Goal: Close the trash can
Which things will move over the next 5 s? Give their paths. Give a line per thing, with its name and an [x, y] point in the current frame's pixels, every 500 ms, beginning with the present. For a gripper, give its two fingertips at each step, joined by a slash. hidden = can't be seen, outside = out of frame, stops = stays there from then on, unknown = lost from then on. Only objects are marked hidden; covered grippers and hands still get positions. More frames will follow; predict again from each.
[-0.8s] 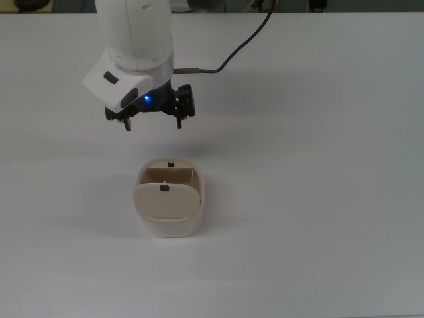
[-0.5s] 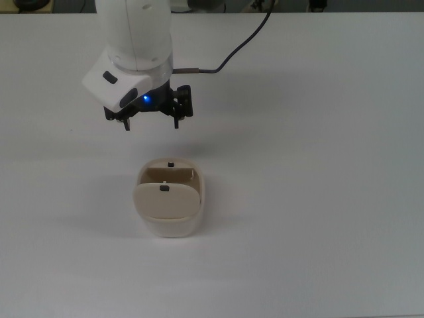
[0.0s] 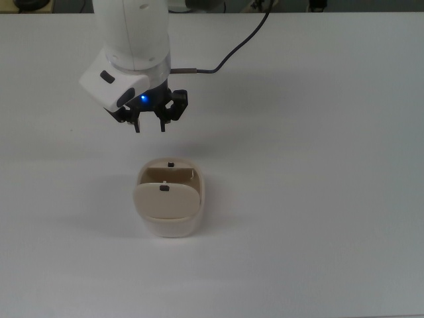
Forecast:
beige trash can lid: [166, 201] [166, 201] [166, 201] [166, 201] [167, 197] [168, 189] stops
gripper: [139, 129]/[163, 128] [148, 128]/[148, 128] [145, 139]/[145, 139] [158, 180]/[158, 180] [164, 204]/[165, 204] [166, 187]/[166, 187] [164, 184]/[164, 184] [155, 183]/[156, 183] [136, 156]/[159, 156] [135, 132]/[182, 131] [146, 134]/[192, 131]

